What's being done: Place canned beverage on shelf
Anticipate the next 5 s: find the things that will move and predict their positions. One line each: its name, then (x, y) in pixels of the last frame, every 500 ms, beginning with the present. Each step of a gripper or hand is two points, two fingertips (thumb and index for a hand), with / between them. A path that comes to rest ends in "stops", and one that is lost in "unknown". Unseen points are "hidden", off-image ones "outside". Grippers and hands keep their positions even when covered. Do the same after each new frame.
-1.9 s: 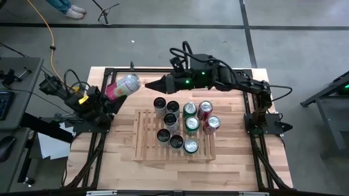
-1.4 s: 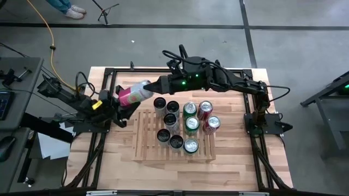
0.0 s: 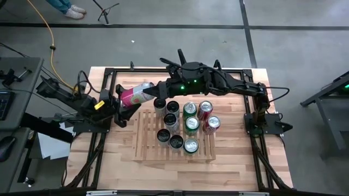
pink and silver beverage can: (137, 95) (142, 93) (148, 84) (144, 104) (142, 120) (144, 121) (146, 123) (148, 125) stops
robot's left gripper: (140, 91)/(141, 103) (135, 94)/(133, 107) (116, 87)/(109, 100) (112, 82)/(104, 93) (120, 90)/(113, 101) (134, 111)/(132, 126) (142, 115)/(142, 129) (148, 120)/(147, 134) (148, 120)/(146, 134) (148, 123)/(147, 137) (147, 123)/(147, 137)
robot's right gripper: (145, 91)/(151, 90) (149, 85)/(154, 83) (157, 82)/(160, 77) (147, 114)/(149, 104) (146, 124)/(148, 111) (149, 125)/(151, 113) (149, 126)/(151, 113) (150, 128)/(151, 114) (148, 128)/(150, 114) (146, 128)/(147, 115) (143, 129)/(145, 117)

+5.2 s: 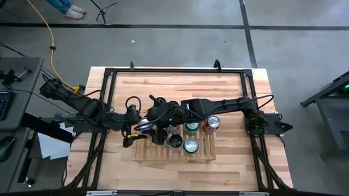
pink and silver beverage can: (147, 126) (147, 127) (147, 127) (147, 128) (146, 128) (143, 128) (141, 134) stops
robot's left gripper: (147, 123)/(147, 136) (147, 124)/(147, 135) (147, 124)/(146, 136) (146, 125)/(145, 136) (146, 125)/(146, 136) (141, 122)/(141, 133) (145, 126)/(144, 137) (146, 132)/(141, 143) (146, 131)/(140, 144) stops
robot's right gripper: (143, 129)/(145, 117) (143, 130)/(144, 117) (143, 130)/(145, 117) (141, 127)/(144, 114) (140, 131)/(141, 118) (147, 111)/(149, 95) (151, 103)/(156, 87) stops

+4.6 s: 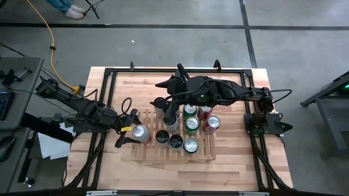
robot's left gripper: (146, 129)/(141, 142) (146, 129)/(140, 142) (148, 131)/(142, 144) (147, 131)/(140, 147) (138, 122)/(131, 139) (127, 108)/(120, 124) (121, 94)/(113, 107) (127, 98)/(121, 112) (127, 97)/(121, 110) (127, 93)/(123, 107) (127, 86)/(128, 97)
robot's right gripper: (151, 102)/(156, 86) (151, 102)/(156, 86) (151, 102)/(156, 86) (151, 102)/(156, 86) (151, 99)/(156, 84) (159, 98)/(163, 83) (185, 107)/(188, 92) (200, 110)/(203, 96) (217, 106)/(221, 95) (224, 92)/(225, 84) (225, 91)/(226, 84)

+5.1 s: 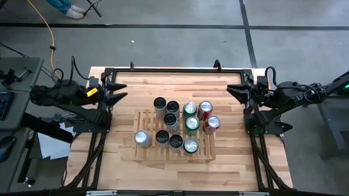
robot's left gripper: (127, 85)/(128, 93) (131, 94)/(131, 94) (129, 97)/(129, 97) (132, 99)/(132, 99) (134, 101)/(134, 101) (134, 101)/(134, 101) (134, 101)/(134, 101) (134, 101)/(134, 101) (134, 101)/(134, 101) (135, 101)/(135, 101) (135, 106)/(135, 106)
robot's right gripper: (226, 90)/(226, 86) (224, 93)/(224, 93) (223, 97)/(223, 97) (229, 97)/(229, 97) (222, 110)/(222, 110) (218, 115)/(218, 115) (217, 111)/(217, 111) (215, 114)/(215, 114) (216, 111)/(216, 111) (219, 107)/(219, 107) (219, 110)/(219, 110)

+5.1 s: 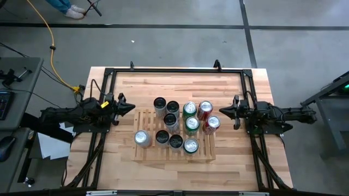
human hand: outside outside outside outside outside (0, 165)/(10, 161) (0, 156)/(6, 151) (0, 145)/(2, 139) stops
robot's left gripper: (135, 107)/(135, 107) (137, 112)/(137, 112) stops

